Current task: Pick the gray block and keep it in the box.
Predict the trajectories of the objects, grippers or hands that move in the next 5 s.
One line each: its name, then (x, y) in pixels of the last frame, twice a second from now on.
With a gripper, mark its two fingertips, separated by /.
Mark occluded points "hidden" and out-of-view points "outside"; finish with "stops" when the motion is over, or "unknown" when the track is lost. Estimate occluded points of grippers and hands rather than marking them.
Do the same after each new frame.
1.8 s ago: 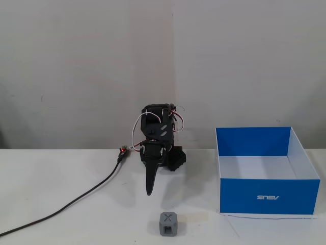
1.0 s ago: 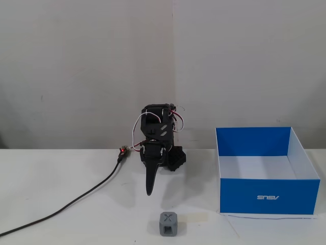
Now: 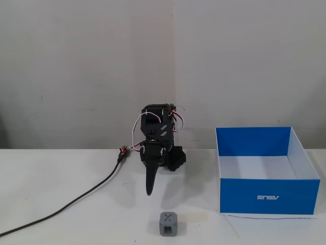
gripper: (152, 196)/(152, 196) (152, 196)/(152, 196) (157, 194)/(157, 194) (159, 186)/(159, 186) (166, 190)/(162, 194) (170, 195)/(163, 203) (171, 205)/(163, 220) (174, 215)/(167, 232) (174, 221)/(167, 238) (174, 223)/(170, 234) (174, 223)/(171, 230)

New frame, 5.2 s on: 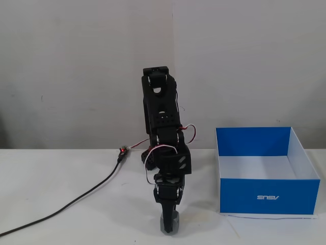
gray block: (170, 223) (185, 200) (217, 162) (250, 125) (266, 167) (286, 183) (289, 184) stops
gripper: (174, 223)/(171, 230) (178, 208)/(176, 215) (214, 165)/(217, 168) (252, 125)/(260, 123) (262, 125)/(275, 121) (259, 136)/(264, 135) (228, 147)/(229, 147) (182, 157)/(183, 157) (147, 166)/(147, 166) (143, 174)/(143, 174) (144, 186)/(144, 186)

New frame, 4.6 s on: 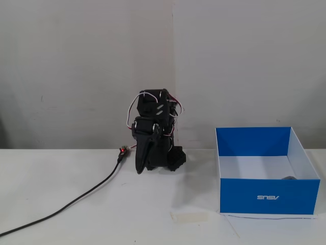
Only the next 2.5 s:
gripper: (143, 175)/(143, 175) (145, 186)/(145, 186) (148, 193)/(148, 193) (150, 195)/(150, 195) stops

